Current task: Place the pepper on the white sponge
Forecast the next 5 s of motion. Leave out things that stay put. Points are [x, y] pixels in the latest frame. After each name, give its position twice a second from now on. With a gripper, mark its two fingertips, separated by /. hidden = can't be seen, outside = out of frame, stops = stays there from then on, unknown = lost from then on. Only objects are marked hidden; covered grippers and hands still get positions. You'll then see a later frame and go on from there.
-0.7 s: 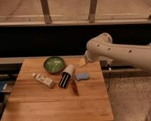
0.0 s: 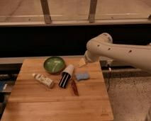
robot's right gripper: [79, 66]/[94, 60] [79, 66]/[94, 60] [79, 66]/[94, 60] [79, 66]/[94, 60] [78, 67]/[93, 61] [70, 77]/[85, 69] [68, 81]/[83, 74] [67, 83]/[81, 75] [64, 91]/[77, 83] [65, 92]/[77, 85] [66, 92]/[78, 86]

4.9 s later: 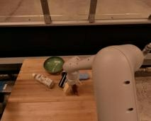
red chili pepper: [75, 88] [74, 88] [75, 87] [77, 82] [79, 76] [81, 73] [81, 72] [82, 73] [82, 74] [81, 74] [79, 75]
robot's right gripper: [65, 92]/[78, 85] [70, 91]/[76, 88] [73, 89]/[74, 88] [74, 82]/[75, 81] [78, 74]/[79, 74] [79, 75]/[80, 74] [79, 74]/[80, 74] [81, 74]/[82, 73] [80, 76]/[83, 75] [77, 77]/[86, 75] [74, 77]/[86, 73]

